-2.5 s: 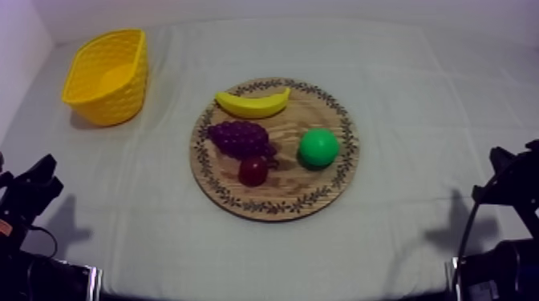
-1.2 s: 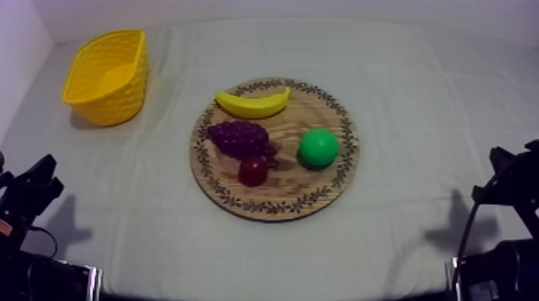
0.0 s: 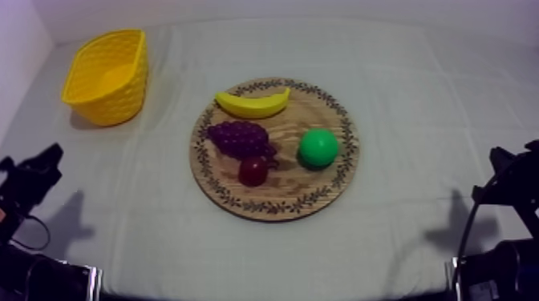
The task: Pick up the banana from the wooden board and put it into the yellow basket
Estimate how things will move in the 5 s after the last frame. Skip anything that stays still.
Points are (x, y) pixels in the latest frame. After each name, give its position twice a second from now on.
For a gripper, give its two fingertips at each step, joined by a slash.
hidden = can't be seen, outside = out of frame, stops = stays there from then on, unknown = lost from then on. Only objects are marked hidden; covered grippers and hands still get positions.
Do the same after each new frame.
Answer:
robot's left gripper: (61, 152)/(61, 152) (58, 46)/(58, 46) outside (213, 16)/(214, 16) (217, 68)/(218, 69) (209, 83)/(222, 105) (213, 90)/(229, 117) (228, 97)/(242, 122) (247, 100)/(257, 123) (253, 98)/(261, 119) (255, 105)/(262, 121)

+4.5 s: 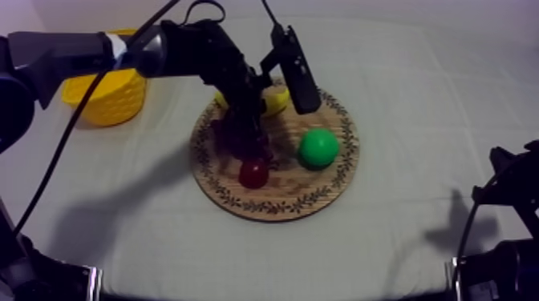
yellow banana: (253, 104) (252, 103) (242, 81) (183, 41) (131, 63) (101, 79) (103, 84) (104, 88) stops
robot's left gripper: (253, 98)/(261, 119) (255, 105)/(262, 121) (253, 84)/(260, 96) (177, 33)/(188, 42) (114, 47)/(125, 53) (105, 64)/(117, 68) (105, 66)/(116, 67) (106, 67)/(120, 69) (108, 65)/(124, 67) (112, 57)/(113, 57) (73, 101)/(74, 101)

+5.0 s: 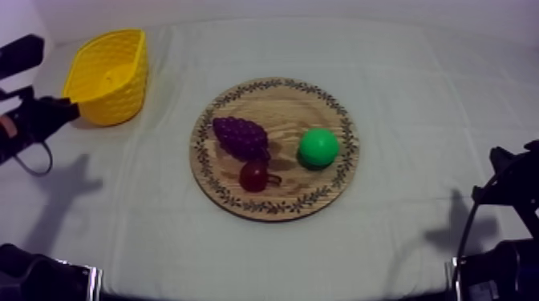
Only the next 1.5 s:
robot's left gripper: (73, 101)/(74, 101) (50, 152)/(50, 152) (51, 162)/(51, 162) (53, 160)/(53, 160)

